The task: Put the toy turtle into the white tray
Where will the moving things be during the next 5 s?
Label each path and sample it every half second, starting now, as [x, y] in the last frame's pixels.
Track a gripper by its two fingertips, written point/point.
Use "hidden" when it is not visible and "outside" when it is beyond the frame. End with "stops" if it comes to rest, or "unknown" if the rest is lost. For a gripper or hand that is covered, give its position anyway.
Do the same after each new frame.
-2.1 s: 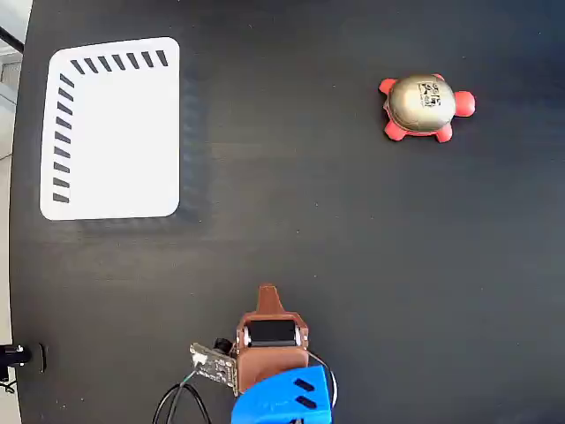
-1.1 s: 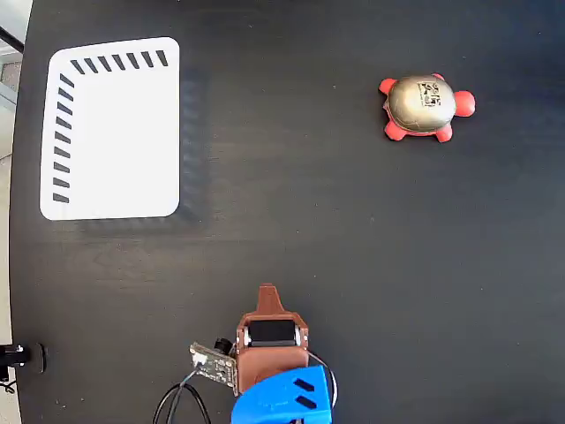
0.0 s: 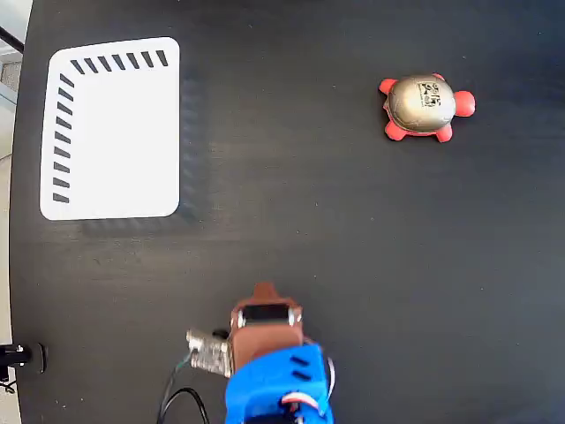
brown robot gripper: [264, 284]/[264, 292] [319, 217]/[319, 231] [378, 155]/[377, 176] [414, 104]/[410, 147] [428, 71]/[423, 137] [424, 63]/[422, 136] [425, 63]/[422, 135] [422, 67]/[421, 135] [423, 74]/[421, 136] [426, 83]/[423, 139] [427, 76]/[420, 133]

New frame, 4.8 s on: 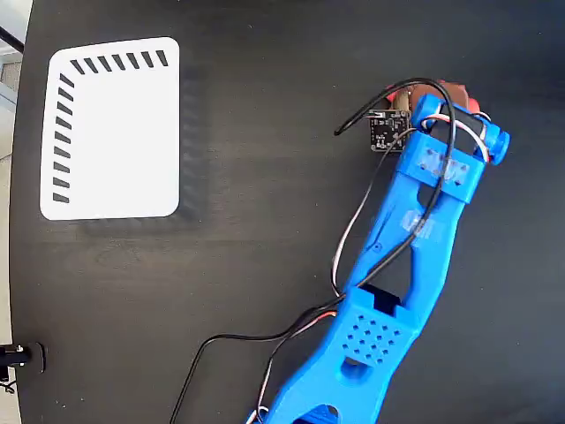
red toy turtle with gold shell: [431, 114] [384, 93] [243, 89] [119, 116] [100, 126] [107, 129] [110, 128] [114, 126] stops
brown robot gripper: [426, 86]/[424, 140] [381, 62]/[375, 124] [230, 56]/[243, 123] [103, 88]/[129, 147] [84, 102]/[109, 156] [85, 105]/[114, 159] [77, 104]/[115, 161] [75, 108]/[112, 164] [104, 118]/[134, 171] [215, 147]/[223, 185] [275, 241]/[275, 251]

